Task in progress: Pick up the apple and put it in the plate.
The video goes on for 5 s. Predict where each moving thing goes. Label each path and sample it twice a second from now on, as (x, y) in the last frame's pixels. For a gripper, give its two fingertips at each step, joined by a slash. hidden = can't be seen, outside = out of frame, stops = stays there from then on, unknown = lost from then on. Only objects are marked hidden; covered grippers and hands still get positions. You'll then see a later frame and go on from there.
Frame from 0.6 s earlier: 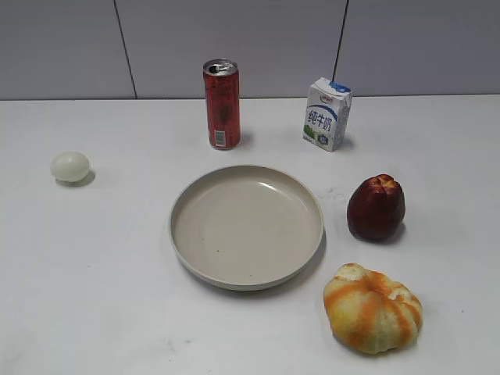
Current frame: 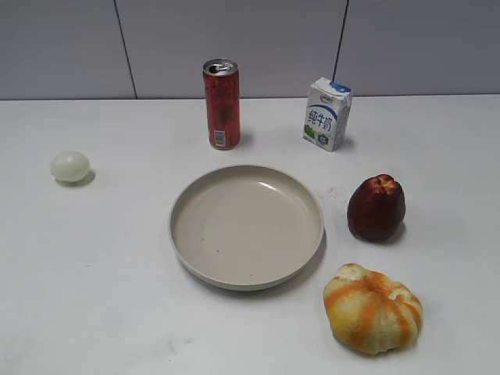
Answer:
dark red apple: (376, 208) (376, 208) (376, 208) (376, 208) (376, 208) (376, 208) (325, 177) (238, 180) (228, 201) (222, 199) (222, 199)
robot's right gripper: outside outside outside (386, 143)/(430, 145) (360, 176)/(398, 176) (358, 191)/(394, 191) (302, 162)/(337, 159) (208, 169)/(245, 159) (209, 189)/(248, 177) (244, 120)/(283, 109) (390, 59)/(432, 62)

